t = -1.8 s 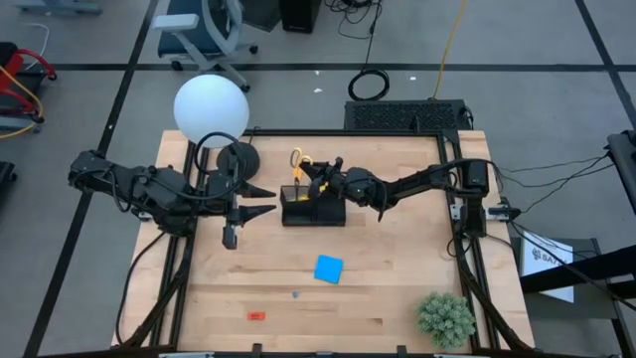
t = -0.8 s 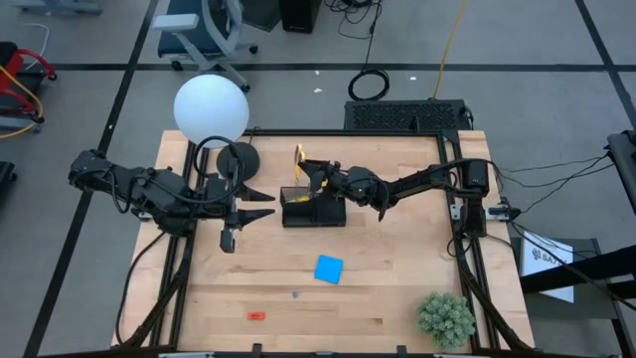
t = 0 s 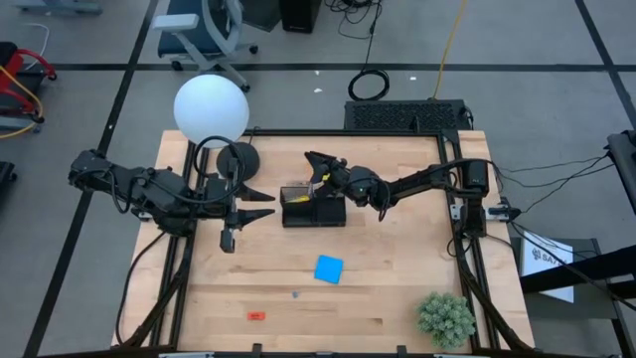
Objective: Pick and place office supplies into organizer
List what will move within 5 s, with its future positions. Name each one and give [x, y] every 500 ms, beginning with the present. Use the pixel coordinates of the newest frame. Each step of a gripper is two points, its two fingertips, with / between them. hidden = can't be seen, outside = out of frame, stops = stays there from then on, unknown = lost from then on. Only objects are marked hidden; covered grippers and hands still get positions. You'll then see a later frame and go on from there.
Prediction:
robot's left gripper: [276, 198]/[275, 210] [276, 198]/[275, 210] [266, 183]/[267, 194] [247, 152]/[250, 162] [247, 153]/[249, 163] [253, 159]/[256, 168] [257, 157]/[261, 165] [257, 153]/[261, 160] stops
robot's right gripper: [309, 153]/[305, 153] [311, 151]/[309, 149] [321, 147]/[324, 140] [334, 149]/[338, 141] [336, 156]/[339, 149] [340, 171]/[342, 164] [336, 168]/[338, 161] [335, 177]/[337, 170] [335, 179]/[337, 173] [340, 176]/[340, 175] [343, 170]/[343, 169]

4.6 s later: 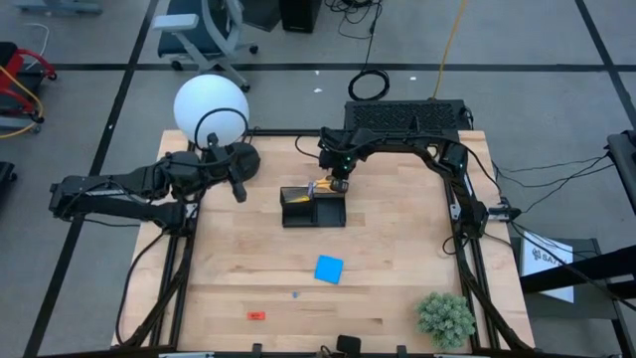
yellow-handled scissors: [324, 185] [325, 174] [331, 157] [336, 140] [324, 142] [314, 152] [312, 161] [308, 170] [302, 176] [298, 178] [294, 177]
robot's right gripper: [340, 175]/[340, 175] [343, 165]/[343, 164] [343, 142]/[343, 142] [337, 130]/[337, 130] [329, 128]/[328, 127] [321, 135]/[320, 134] [314, 148]/[314, 148] [307, 158]/[306, 158] [298, 165]/[297, 165] [294, 169]/[292, 169] [296, 162]/[291, 161]

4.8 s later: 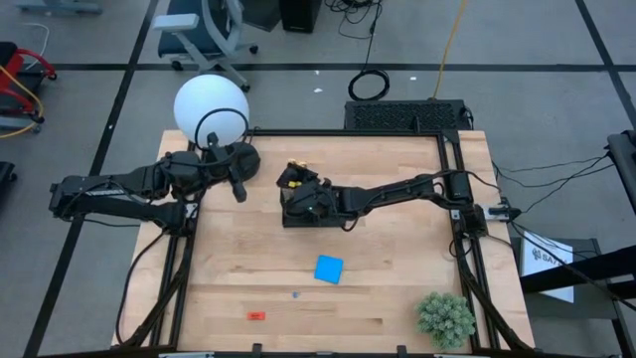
yellow-handled scissors: [295, 177] [293, 176] [292, 176] [292, 176] [291, 176] [292, 180] [301, 189] [307, 193] stops
robot's left gripper: [256, 151]/[260, 158] [256, 151]/[261, 158] [256, 151]/[260, 159] [256, 151]/[260, 159] [256, 151]/[260, 158] [256, 151]/[260, 158] [256, 151]/[260, 158] [256, 151]/[260, 158] [257, 151]/[261, 159] [261, 159]/[264, 167] [266, 185]/[266, 193]
robot's right gripper: [294, 165]/[290, 163] [300, 154]/[296, 151] [303, 145]/[304, 139] [304, 143]/[306, 136] [301, 159]/[302, 152] [297, 170]/[297, 164] [301, 150]/[303, 145] [300, 155]/[300, 152] [300, 160]/[300, 157] [303, 204]/[303, 201] [316, 246]/[315, 243]

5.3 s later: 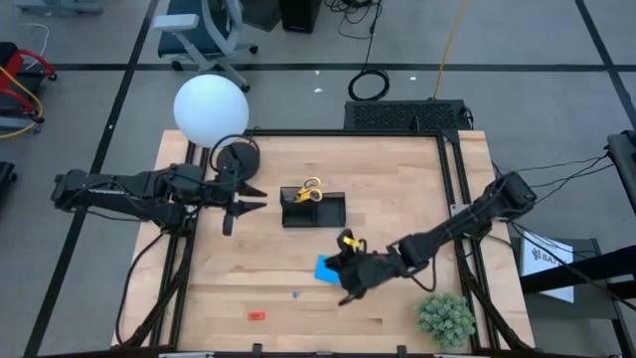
blue sticky note pad: [329, 270] [329, 270] [329, 270] [329, 270] [329, 270] [329, 270] [328, 269] [328, 267] [327, 263] [326, 254] [327, 243]
robot's right gripper: [325, 265]/[324, 262] [336, 273]/[334, 266] [335, 283]/[333, 276] [337, 284]/[334, 278] [339, 286]/[336, 280] [335, 284]/[332, 278] [336, 280]/[334, 275] [334, 273]/[334, 273] [333, 273]/[333, 273] [330, 264]/[330, 264] [330, 253]/[330, 253]

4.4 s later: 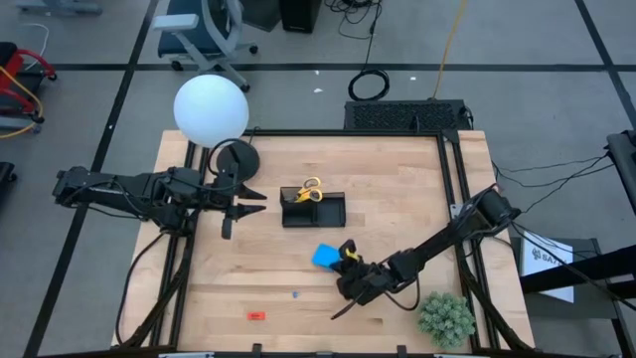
blue sticky note pad: [326, 257] [327, 246] [327, 235] [328, 224] [330, 217] [331, 210] [330, 204] [331, 203] [330, 208] [329, 213] [329, 213]
robot's right gripper: [331, 266]/[331, 266] [330, 256]/[330, 256] [332, 237]/[332, 237] [331, 224]/[331, 224] [332, 213]/[332, 213] [339, 210]/[339, 210] [336, 201]/[336, 201] [337, 200]/[337, 200] [337, 201]/[338, 196] [335, 202]/[336, 194] [333, 207]/[334, 200]

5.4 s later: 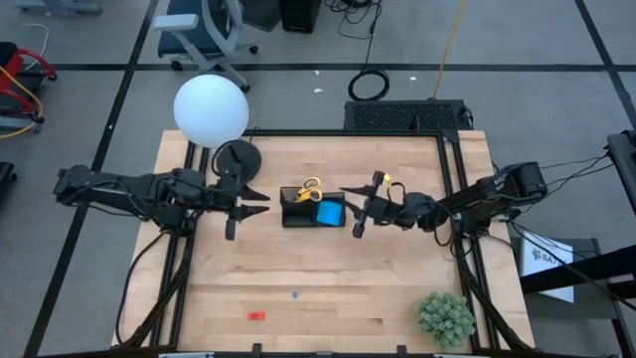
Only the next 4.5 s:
robot's left gripper: [270, 199]/[270, 208] [274, 209]/[273, 218] [272, 219]/[270, 228] [273, 235]/[271, 244] [283, 246]/[281, 255] [277, 249]/[276, 258] [291, 261]/[291, 269] [289, 288]/[290, 297] stops
robot's right gripper: [335, 198]/[338, 190] [339, 166]/[345, 160] [350, 146]/[356, 140] stops

